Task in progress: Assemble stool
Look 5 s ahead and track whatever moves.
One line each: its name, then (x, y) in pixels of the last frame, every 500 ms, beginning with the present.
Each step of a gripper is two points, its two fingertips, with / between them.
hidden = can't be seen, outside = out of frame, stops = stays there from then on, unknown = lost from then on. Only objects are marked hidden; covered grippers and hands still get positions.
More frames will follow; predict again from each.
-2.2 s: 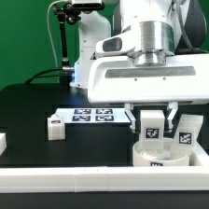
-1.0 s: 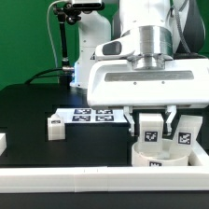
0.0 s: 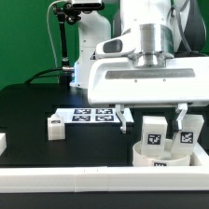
white stool leg: (154, 138) (153, 138) (152, 138) (151, 137) (151, 137) (151, 138) (151, 138) (151, 138) (153, 138) (162, 138) (169, 138)
white stool leg: (187, 136) (187, 136) (187, 136) (187, 136) (187, 136) (187, 136) (187, 136) (187, 135) (186, 133) (181, 130) (172, 128)
gripper: (134, 135)/(169, 135) (130, 115)/(173, 114) (130, 116)/(174, 115) (128, 123)/(169, 121) (129, 123)/(170, 121) (137, 124)/(162, 123) (142, 124)/(163, 124) (143, 123)/(163, 125) (150, 123)/(164, 127) (161, 123)/(169, 128) (175, 122)/(175, 129)

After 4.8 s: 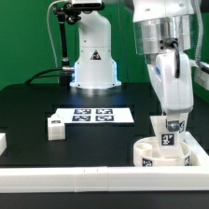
white stool leg: (167, 138) (172, 137) stops
white stool leg: (176, 129) (166, 127) stops
gripper: (171, 122)/(174, 129) (180, 122)/(175, 129) (180, 121)/(176, 129) (183, 109)/(181, 119) (174, 108)/(192, 116) (166, 109)/(199, 113) (161, 111)/(203, 110) (160, 112)/(202, 109) (162, 116)/(196, 110) (164, 122)/(187, 114) (164, 128)/(186, 120)

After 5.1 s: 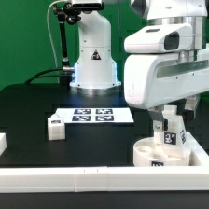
white stool leg: (172, 137) (170, 136) (171, 136) (173, 136) (177, 136) (179, 136) (181, 137) (185, 138) (189, 139) (187, 139) (186, 139)
white stool leg: (165, 127) (165, 128) (165, 128) (164, 127) (164, 127) (164, 127) (164, 127) (161, 128) (157, 129) stops
gripper: (164, 129)/(186, 121) (167, 129)/(179, 125) (165, 129)/(180, 125) (163, 128)/(183, 127) (167, 127)/(188, 128) (170, 126)/(189, 128) (172, 125)/(188, 129) (177, 125)/(185, 130) (189, 125)/(187, 131) (190, 126)/(184, 131) (184, 117)/(180, 127)

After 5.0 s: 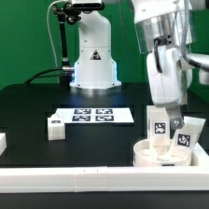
gripper: (184, 117)/(180, 127) (168, 102)/(172, 112) (154, 105)/(165, 114) (126, 107)/(140, 114) (109, 111)/(139, 115) (99, 114)/(137, 115) (84, 117)/(121, 118) (28, 120)/(65, 120) (27, 122)/(64, 122) (29, 129)/(62, 129) (35, 128)/(67, 127)

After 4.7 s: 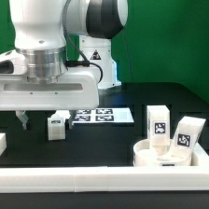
white stool leg: (56, 127) (56, 127) (56, 127) (56, 127) (56, 127) (56, 127) (55, 127) (54, 125) (59, 119) (66, 112) (79, 108)
gripper: (31, 129)/(64, 129) (37, 128)/(70, 127) (38, 127)/(69, 127) (38, 130)/(69, 130) (39, 126)/(70, 126) (40, 130)/(70, 130) (42, 131)/(67, 131) (46, 131)/(62, 131) (54, 113)/(71, 114) (60, 107)/(77, 108) (65, 109)/(84, 111)

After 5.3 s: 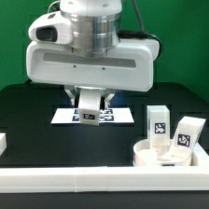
white stool leg: (89, 107) (90, 115) (125, 113) (127, 113) (149, 110) (150, 112) (150, 119) (152, 121) (151, 127) (151, 131) (152, 132)
gripper: (80, 106)/(99, 108) (80, 111)/(100, 112) (115, 106)/(136, 106) (121, 105)/(143, 106) (139, 103)/(161, 103) (140, 105)/(161, 105) (139, 111)/(160, 112) (142, 113)/(164, 114) (141, 119)/(162, 120) (140, 123)/(161, 124) (143, 125)/(164, 125)

